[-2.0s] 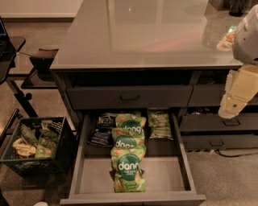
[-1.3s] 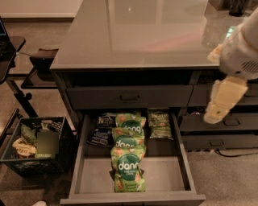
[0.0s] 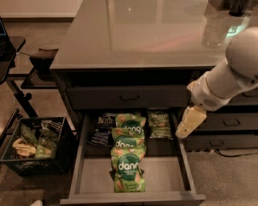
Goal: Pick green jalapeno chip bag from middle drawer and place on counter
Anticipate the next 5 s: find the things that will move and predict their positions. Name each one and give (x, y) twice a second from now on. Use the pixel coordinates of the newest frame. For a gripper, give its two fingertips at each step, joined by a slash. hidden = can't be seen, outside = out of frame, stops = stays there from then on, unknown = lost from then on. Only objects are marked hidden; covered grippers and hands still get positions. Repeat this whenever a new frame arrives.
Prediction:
robot gripper: (180, 136)/(188, 88) (172, 144)/(183, 102) (165, 145)/(177, 106) (164, 144)/(177, 106) (162, 140)/(176, 106) (161, 138)/(176, 107) (162, 136)/(175, 108) (161, 138)/(176, 108) (160, 137)/(175, 111) (160, 137)/(173, 113) (159, 137)/(171, 113)

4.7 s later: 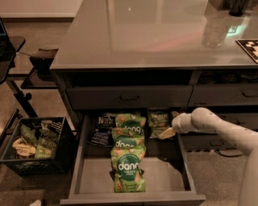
robot gripper: (160, 137)/(173, 113) (159, 137)/(171, 113) (158, 136)/(168, 113) (156, 136)/(166, 114) (155, 136)/(165, 115) (155, 135)/(163, 116) (154, 134)/(162, 117) (155, 132)/(160, 120) (156, 129)/(158, 122) (158, 129)/(161, 123) (160, 128)/(163, 121)

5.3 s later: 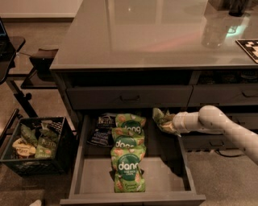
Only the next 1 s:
green jalapeno chip bag: (165, 122) (166, 126) (167, 129)
robot gripper: (162, 126)/(164, 120) (164, 130)/(166, 122) (166, 135)/(168, 125)

